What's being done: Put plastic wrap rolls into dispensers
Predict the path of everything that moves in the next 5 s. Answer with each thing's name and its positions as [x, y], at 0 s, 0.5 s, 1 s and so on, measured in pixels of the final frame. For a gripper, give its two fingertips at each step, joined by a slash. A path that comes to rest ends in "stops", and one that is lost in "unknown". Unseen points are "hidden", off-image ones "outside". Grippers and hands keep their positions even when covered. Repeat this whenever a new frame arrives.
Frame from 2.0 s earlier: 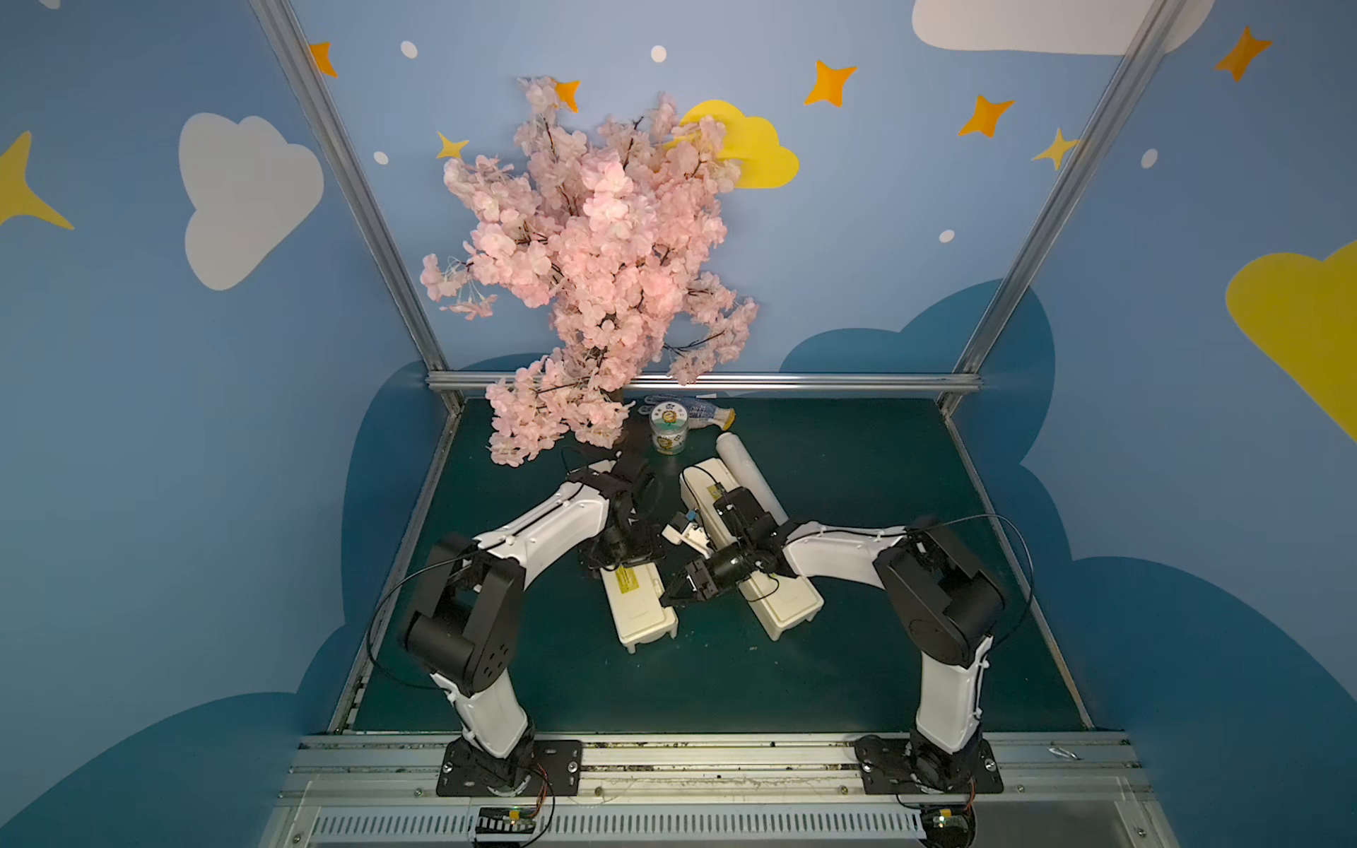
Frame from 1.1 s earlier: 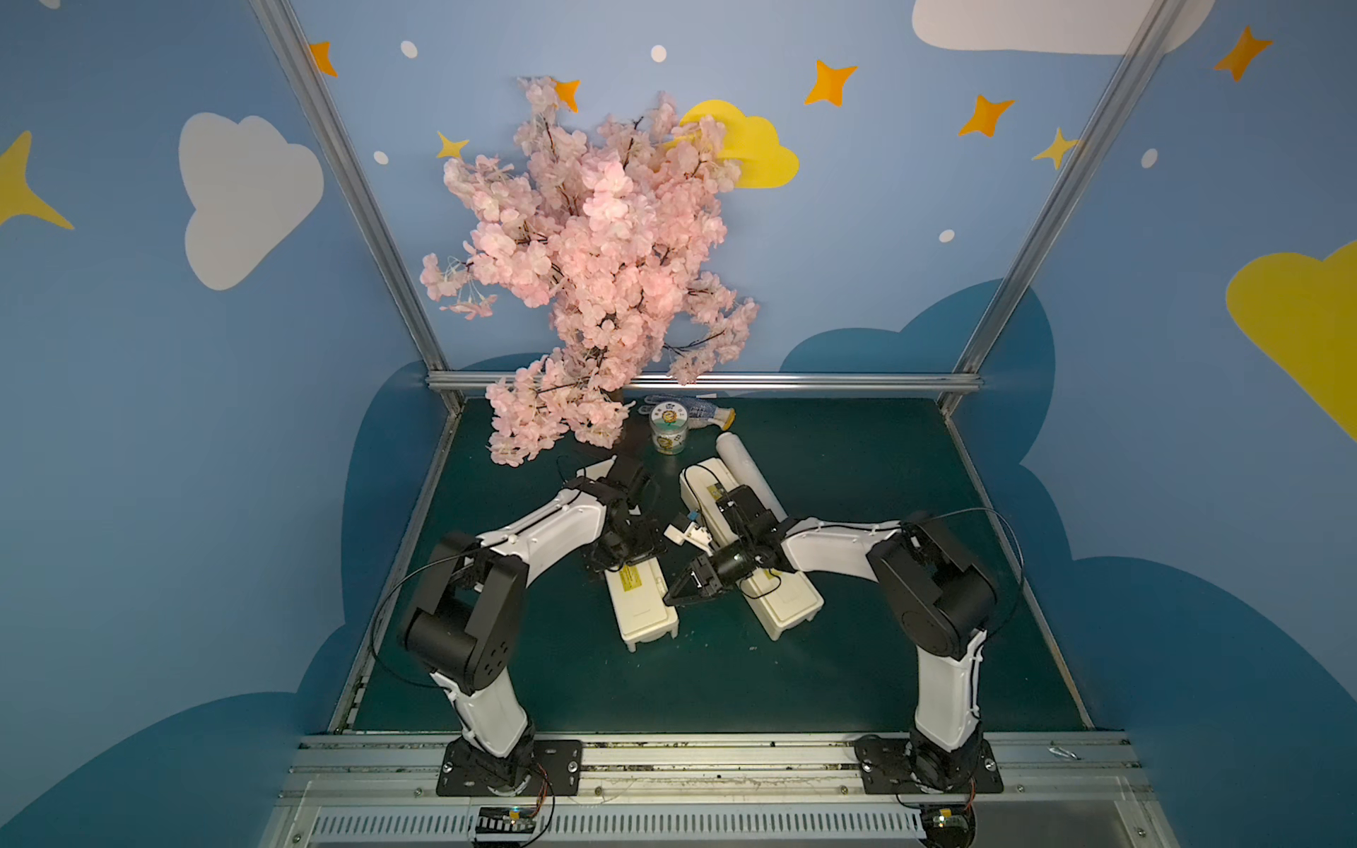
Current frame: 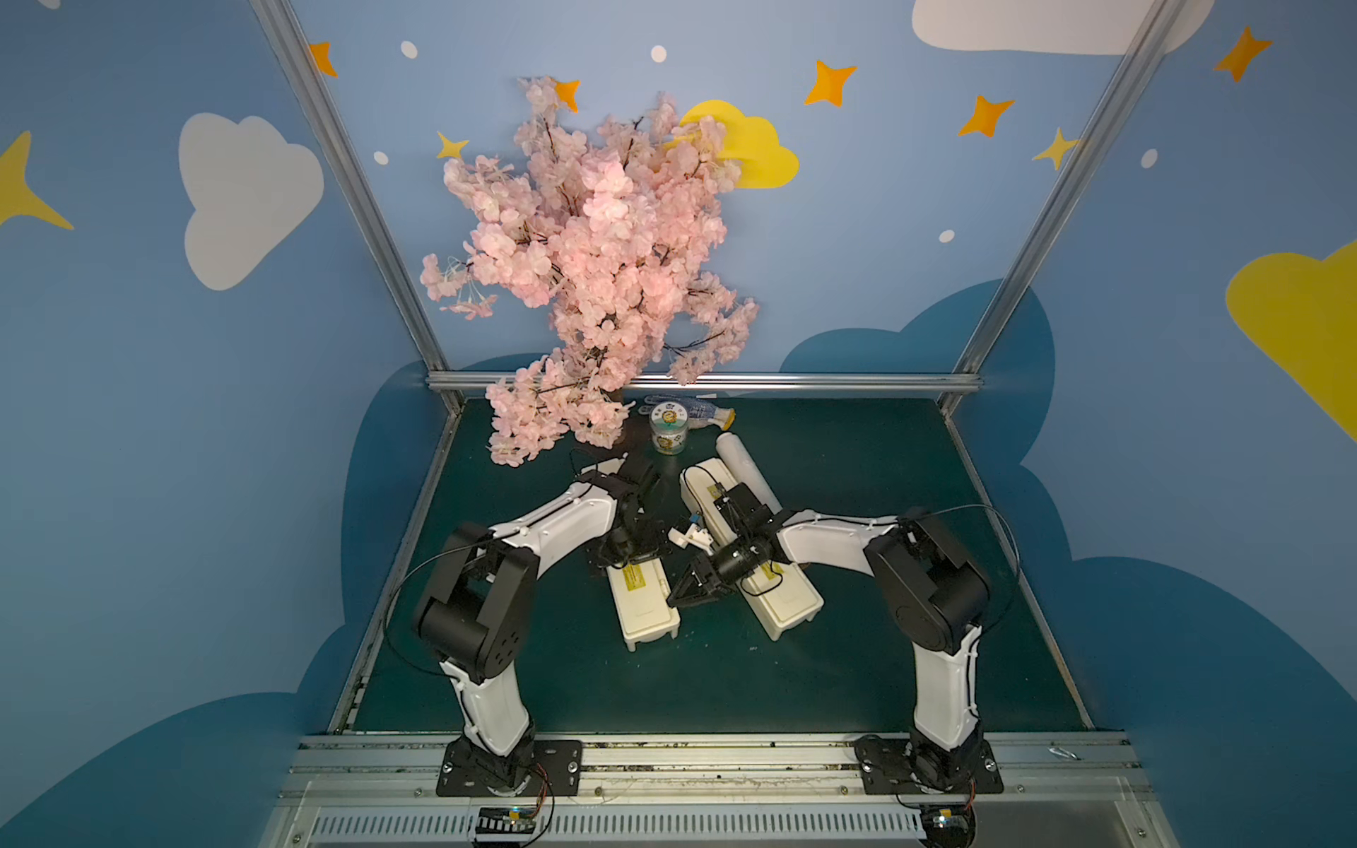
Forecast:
robot's left gripper: [610, 570]/[659, 557] [601, 549]/[649, 536] [576, 499]/[617, 479] [584, 491]/[612, 473] [589, 487]/[609, 473] [590, 487]/[611, 474] [593, 486]/[616, 477] [600, 498]/[623, 490] stops
robot's right gripper: [671, 606]/[676, 607] [671, 605]/[676, 605] [669, 603]/[675, 603] [669, 602]/[676, 601] [668, 585]/[681, 584] [631, 499]/[646, 499] [625, 492]/[637, 495] [631, 506]/[643, 509] [632, 496]/[645, 501] stops

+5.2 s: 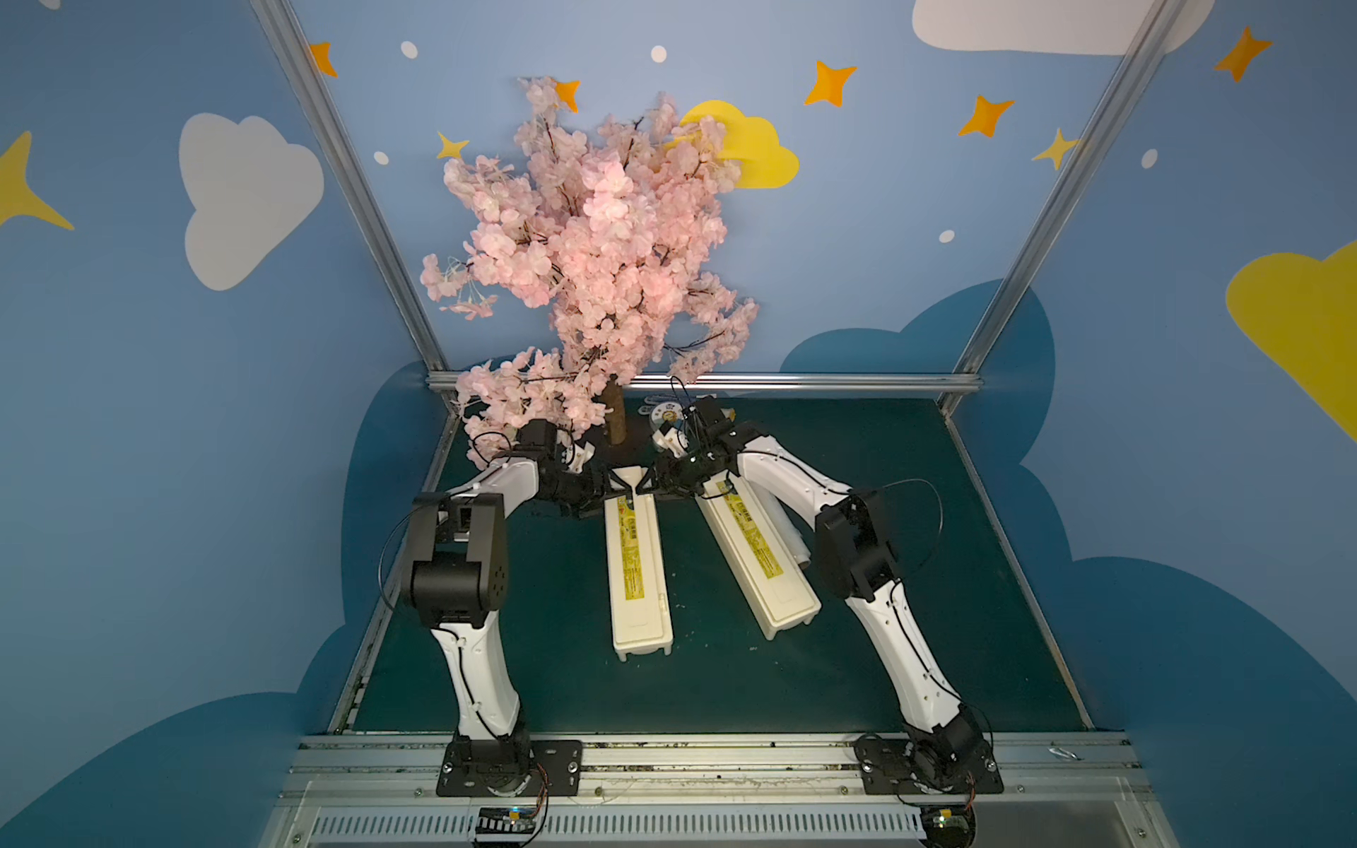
robot's left gripper: [609, 509]/[630, 494] [620, 508]/[645, 491] [582, 493]/[611, 473] [557, 510]/[587, 488] [560, 548]/[589, 525] [561, 551]/[591, 528] [563, 553]/[592, 530] [596, 540]/[604, 532] [617, 529]/[618, 529] [627, 532]/[627, 532] [641, 529]/[641, 529]
robot's right gripper: [637, 492]/[651, 497] [633, 470]/[665, 466] [626, 524]/[670, 514] [627, 548]/[667, 541] [619, 554]/[661, 549] [619, 557]/[660, 552] [622, 558]/[661, 553] [622, 554]/[661, 552] [623, 554]/[660, 552] [625, 552]/[662, 551] [631, 538]/[670, 538]

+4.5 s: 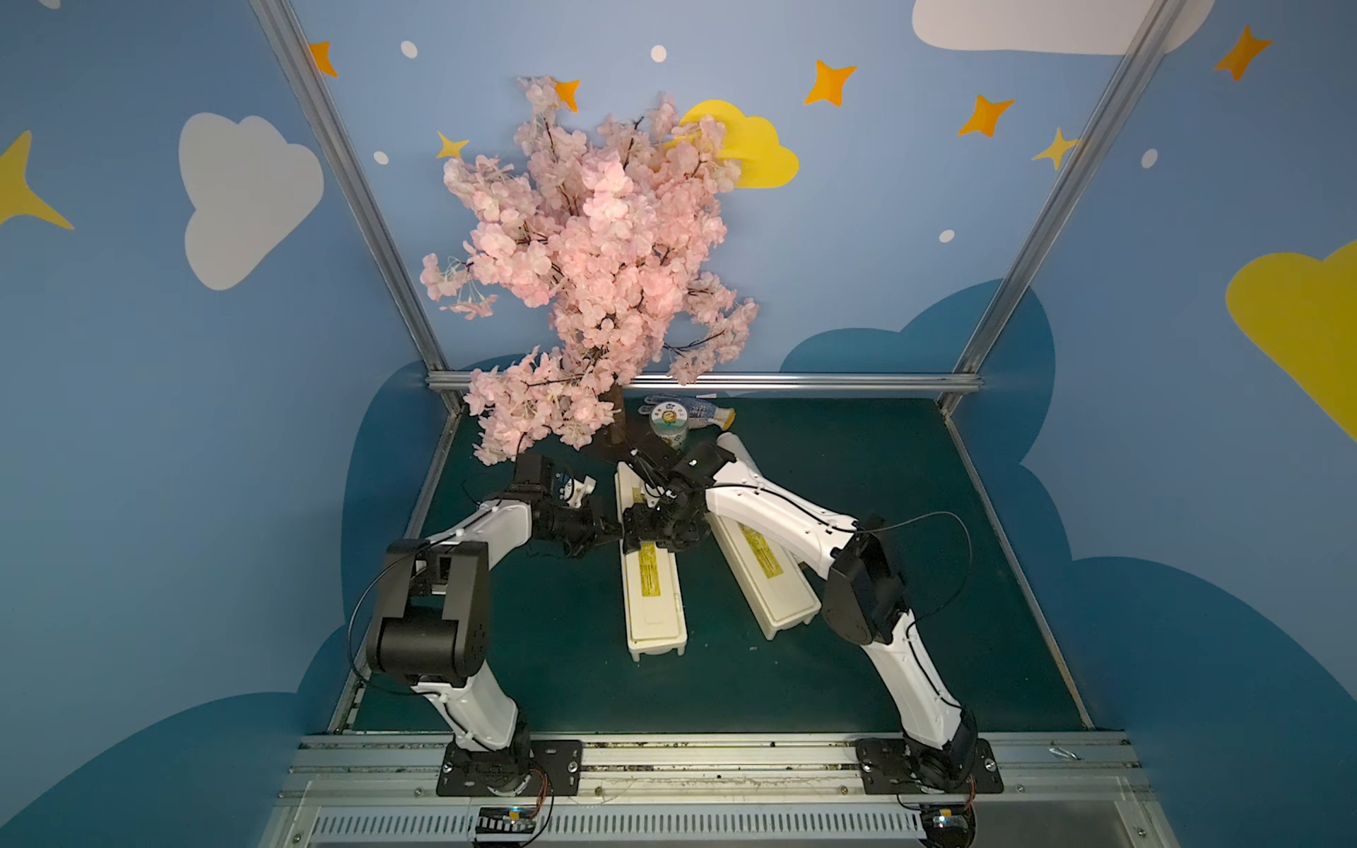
cream dispenser with hinged lid: [651, 560] [660, 557] [670, 555] [674, 553] [674, 553] [674, 553] [666, 551] [637, 543] [617, 538] stops
robot's left gripper: [627, 532]/[627, 532] [641, 529]/[641, 529] [666, 519]/[666, 518] [654, 516]/[662, 512] [603, 535]/[628, 526] [610, 548]/[635, 540] [610, 540]/[626, 535] [577, 526]/[592, 521] [548, 511]/[570, 504] [594, 492]/[618, 486] [626, 495]/[649, 488]
robot's right gripper: [625, 552]/[662, 551] [631, 538]/[670, 538] [674, 503]/[712, 504] [719, 497]/[757, 497] [763, 498]/[805, 493] [765, 510]/[806, 504] [765, 520]/[807, 514] [760, 521]/[801, 518] [743, 530]/[783, 524] [727, 539]/[767, 529] [723, 545]/[765, 532]

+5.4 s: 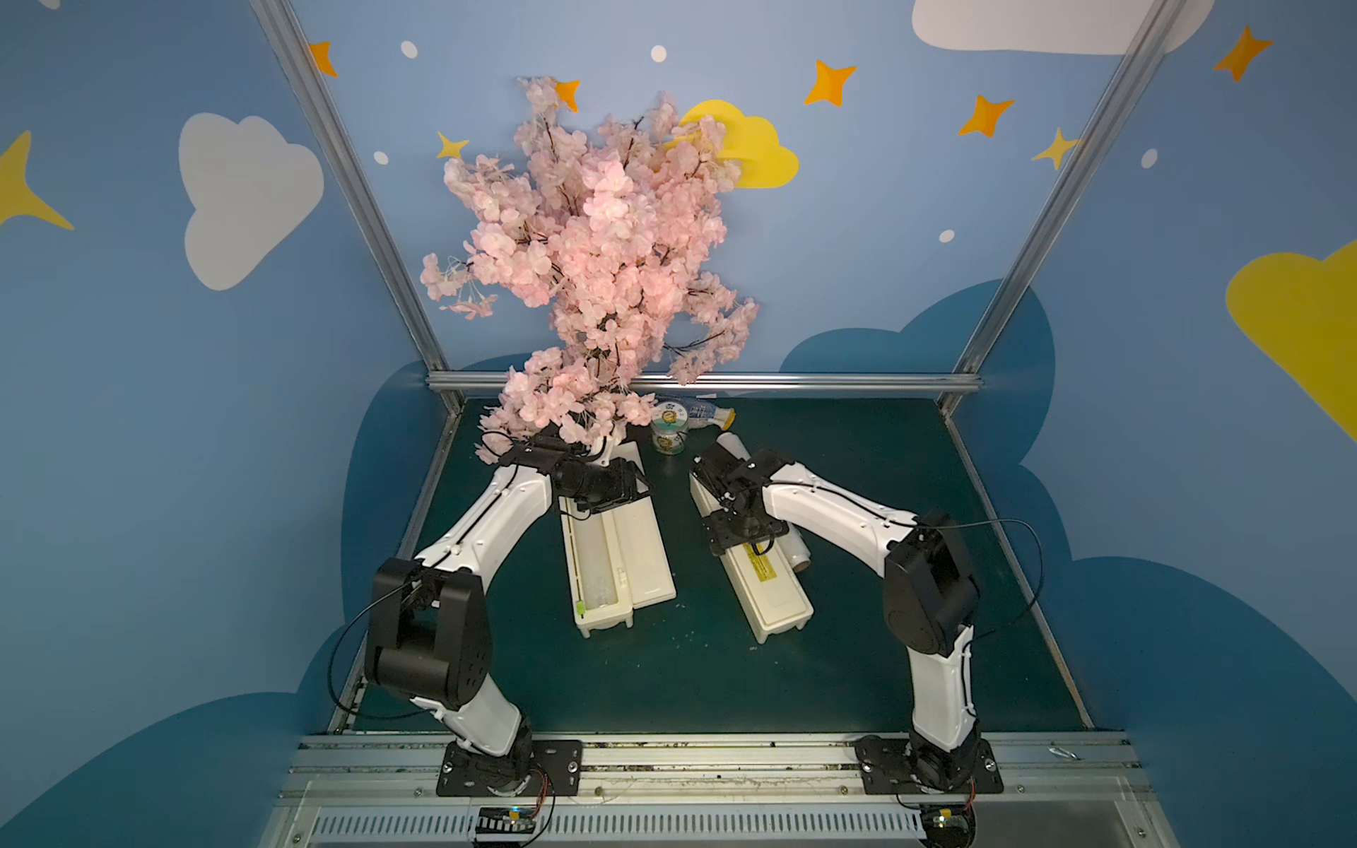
cream dispenser base: [751, 551] [749, 549] [748, 543] [746, 539] [746, 554] [760, 559] [785, 554] stops
cream dispenser lid with yellow label: [751, 545] [749, 543] [748, 537] [746, 534] [748, 550] [772, 555] [800, 548] [798, 545] [801, 543] stops
robot's left gripper: [628, 496]/[651, 489] [618, 488]/[642, 479] [614, 484]/[637, 475] [612, 483]/[641, 475] [607, 476]/[637, 475] [617, 466]/[651, 493] [677, 471]/[686, 520] [709, 490]/[711, 539] [723, 503]/[722, 547] [725, 503]/[729, 538] [724, 500]/[733, 532]
robot's right gripper: [722, 544]/[765, 531] [699, 498]/[739, 486] [699, 500]/[739, 486] [696, 498]/[734, 484] [698, 512]/[730, 497] [719, 521]/[750, 499] [750, 533]/[769, 500] [749, 550]/[758, 511] [752, 555]/[759, 512] [751, 551]/[771, 502] [740, 533]/[764, 491]

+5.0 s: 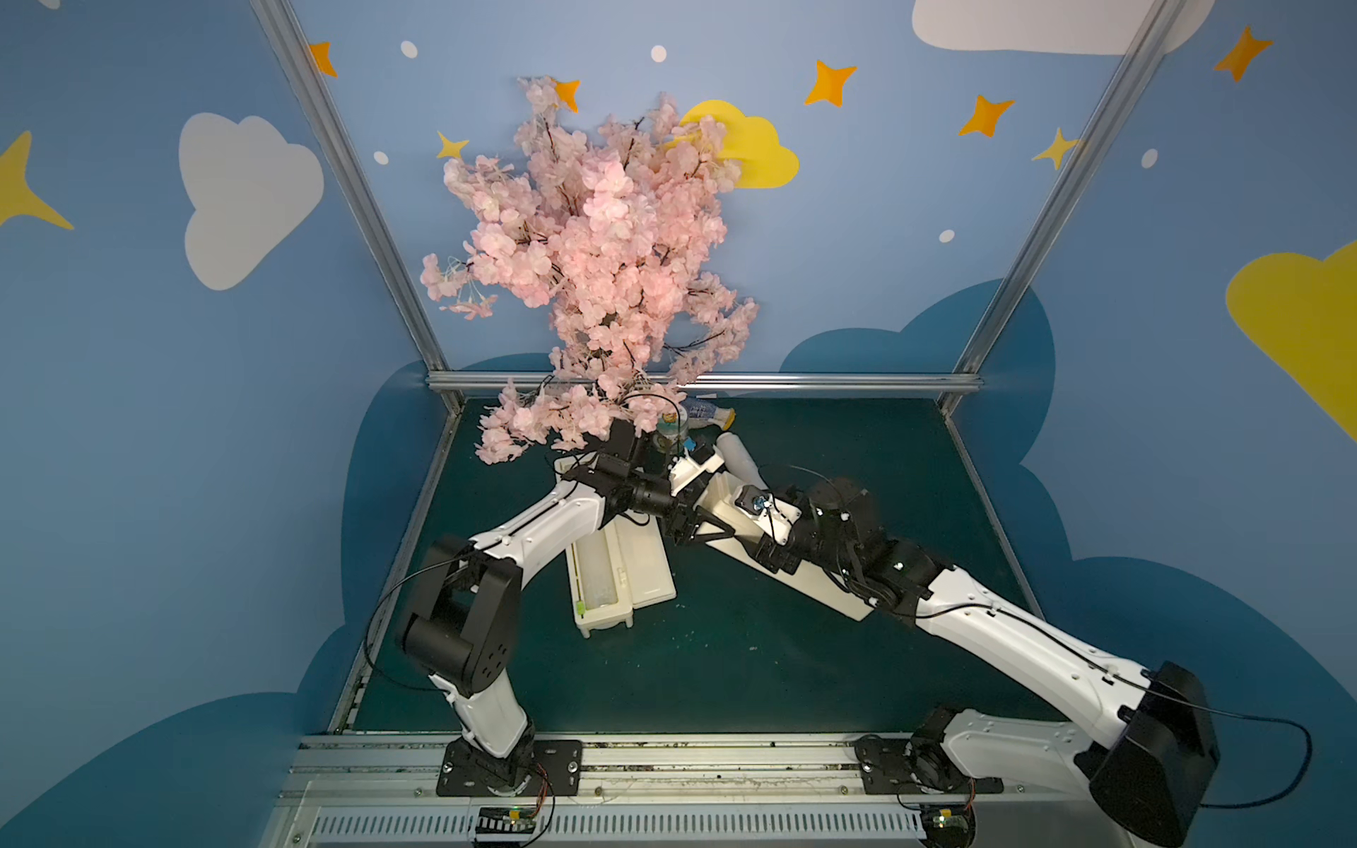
cream dispenser lid with yellow label: [804, 532] [799, 519] [797, 519] [801, 521] [811, 526] [830, 534] [847, 543] [865, 552] [878, 558] stops
robot's left gripper: [724, 500]/[733, 531] [722, 489]/[734, 520] [720, 489]/[733, 519] [731, 496]/[739, 533] [730, 495]/[737, 533] [724, 496]/[730, 536] [711, 498]/[718, 538] [711, 504]/[718, 543] [713, 524]/[720, 562] [715, 539]/[724, 580] [715, 539]/[723, 582]
robot's right gripper: [740, 532]/[762, 493] [741, 510]/[756, 489] [741, 506]/[754, 488] [750, 496]/[763, 480] [756, 492]/[768, 477] [775, 501]/[789, 489] [804, 507]/[819, 497] [828, 497]/[841, 488] [816, 500]/[848, 478] [780, 503]/[799, 479] [760, 537]/[766, 519]

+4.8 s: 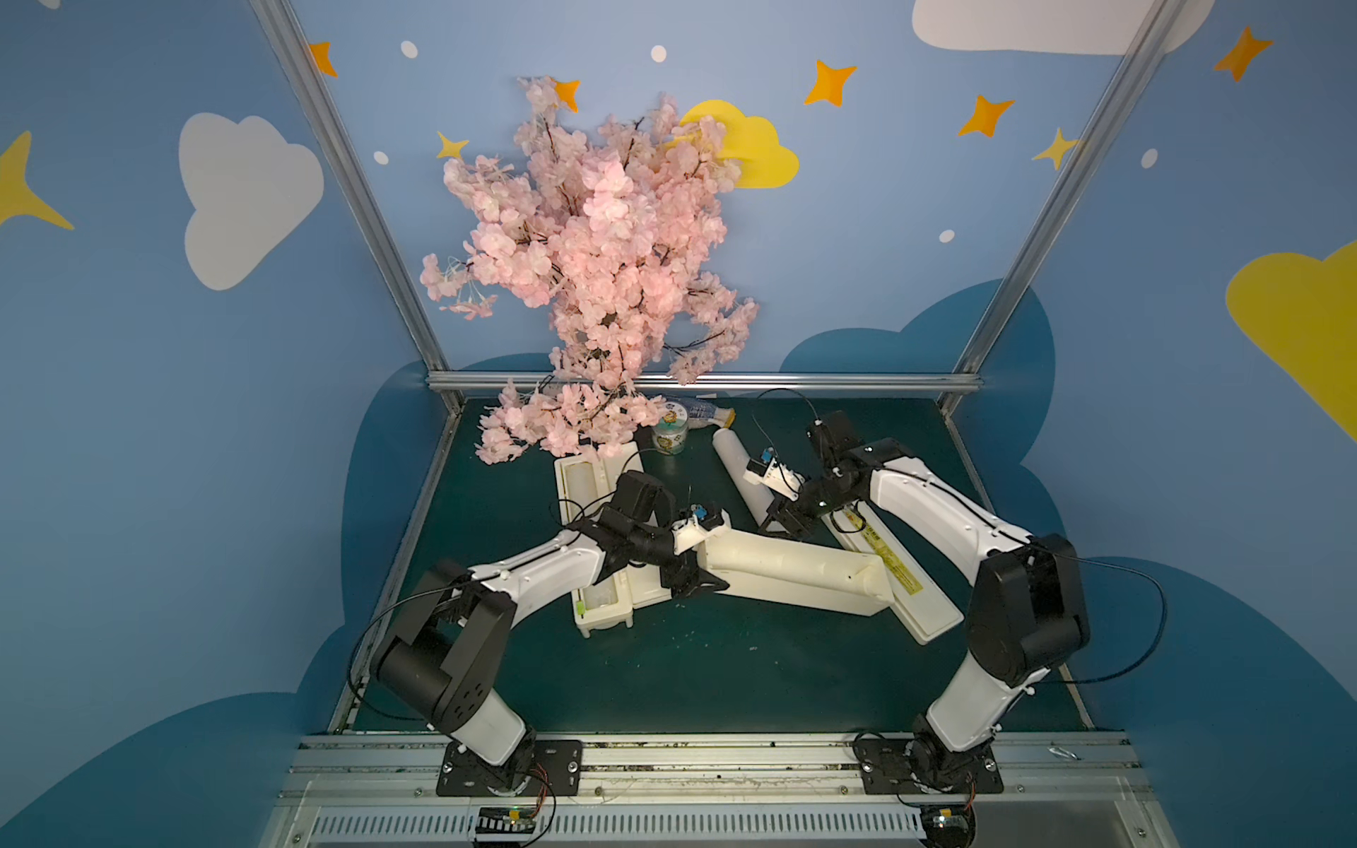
cream dispenser base: [795, 568] [795, 570] [794, 572] [790, 583] [782, 594] stops
white plastic wrap roll: [759, 496] [759, 496] [759, 496] [759, 496] [759, 496] [759, 496] [759, 496] [759, 498] [781, 478] [788, 554] [786, 569]
robot's left gripper: [716, 538]/[725, 580] [715, 540]/[723, 583] [716, 542]/[723, 586] [700, 537]/[715, 587] [676, 506]/[698, 556] [664, 482]/[694, 523] [660, 463]/[695, 499] [658, 464]/[693, 500] [651, 463]/[687, 498] [641, 454]/[679, 485] [643, 458]/[680, 489]
robot's right gripper: [760, 533]/[768, 516] [763, 551]/[768, 531] [759, 545]/[763, 530] [750, 550]/[751, 547] [756, 562]/[759, 554] [747, 507]/[769, 487] [745, 504]/[774, 491] [748, 501]/[767, 491] [769, 482]/[787, 468] [780, 570]/[792, 548] [776, 583]/[785, 561]

